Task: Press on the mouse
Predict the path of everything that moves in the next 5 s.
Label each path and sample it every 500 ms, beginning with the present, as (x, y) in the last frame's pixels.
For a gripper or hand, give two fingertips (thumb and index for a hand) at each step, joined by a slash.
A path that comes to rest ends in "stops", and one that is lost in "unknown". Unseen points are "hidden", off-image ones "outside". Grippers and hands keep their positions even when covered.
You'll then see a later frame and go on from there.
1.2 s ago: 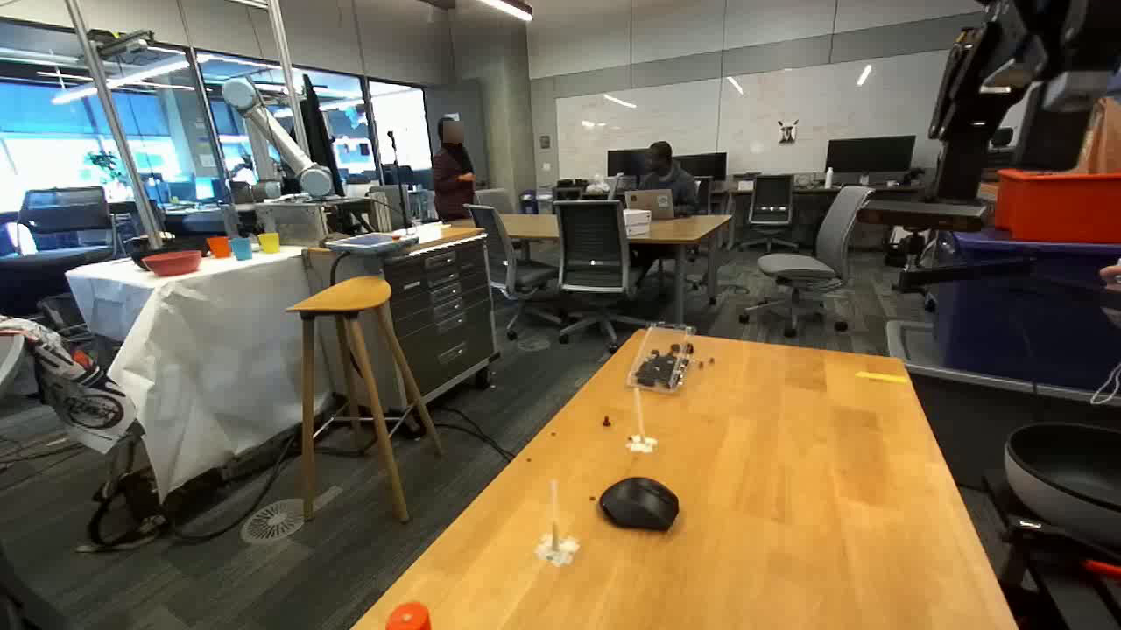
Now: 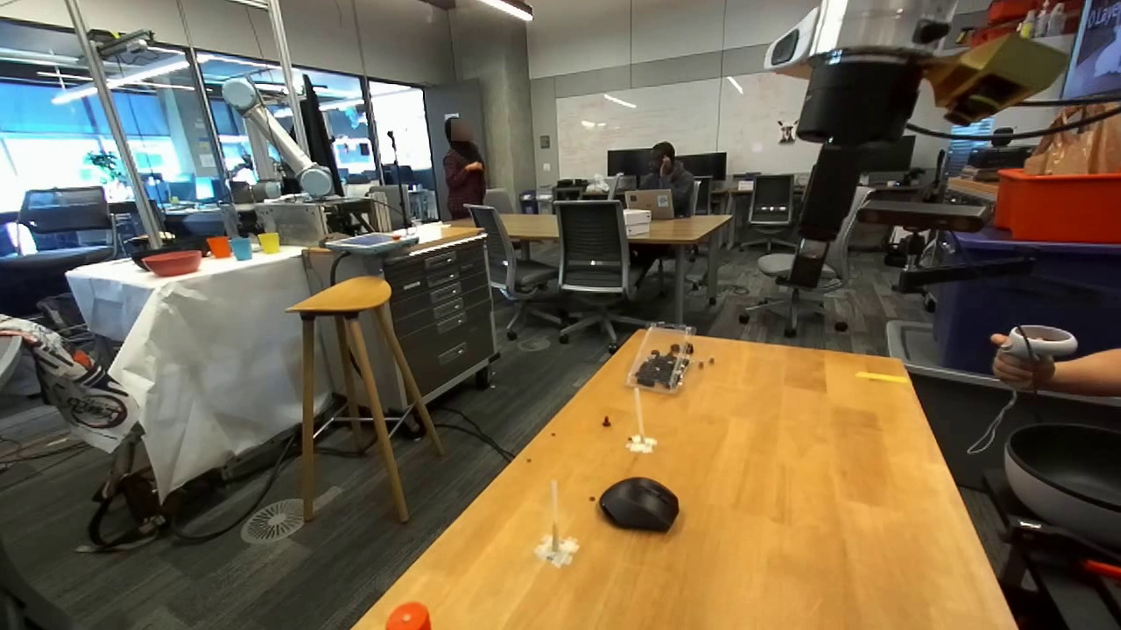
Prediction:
human hand: (995, 338)/(997, 359) (977, 363)/(979, 383) (962, 387)/(963, 406) (957, 406)/(960, 426) (952, 425)/(957, 445) (947, 443)/(954, 464) (949, 454)/(955, 474) (954, 462)/(958, 482) (955, 457)/(961, 477) (966, 417)/(973, 438) (980, 363)/(987, 380)
gripper: (806, 269)/(803, 283) (754, 321)/(740, 336) (714, 370)/(710, 374) (689, 399)/(689, 399) (683, 429)/(683, 429) (686, 454)/(686, 454) (687, 470)/(687, 470) (674, 487)/(674, 487) (676, 496)/(675, 496) (673, 495)/(673, 495) (658, 447)/(658, 447)

